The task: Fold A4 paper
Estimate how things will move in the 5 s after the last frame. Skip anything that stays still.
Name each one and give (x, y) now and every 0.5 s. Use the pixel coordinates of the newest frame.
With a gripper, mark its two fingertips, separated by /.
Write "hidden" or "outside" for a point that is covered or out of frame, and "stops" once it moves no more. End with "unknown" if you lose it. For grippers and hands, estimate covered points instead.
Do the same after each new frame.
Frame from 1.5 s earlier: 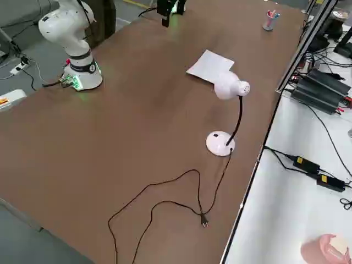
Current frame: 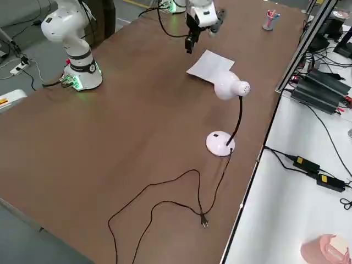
white A4 paper: (210, 67) (210, 67) (210, 67) (210, 67) (210, 67) (211, 66) (212, 65) (214, 63) (214, 61) (215, 59) (215, 58)
left gripper: (188, 52)/(191, 54) (190, 63)/(193, 64) (193, 74)/(196, 75) (195, 81)/(197, 82) (195, 81)/(196, 82) (196, 79)/(198, 80) (199, 77)/(200, 78) (200, 73)/(202, 73) (203, 68)/(204, 69) (205, 63)/(207, 63) (207, 59)/(209, 60)

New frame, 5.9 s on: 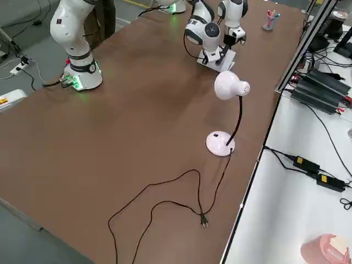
left gripper: (203, 63)/(205, 63) (200, 63)/(203, 64) (198, 63)/(201, 64) (200, 64)/(203, 65) (204, 66)/(206, 67) (208, 67)/(210, 68) (212, 69)/(214, 70) (217, 71)/(219, 72) (216, 66)/(218, 66) (212, 55)/(214, 56) (207, 45)/(211, 45)
right gripper: (225, 59)/(227, 59) (229, 55)/(231, 56) (234, 52)/(235, 53) (239, 49)/(241, 49) (248, 43)/(250, 43) (257, 37)/(259, 38) outside outside outside outside outside

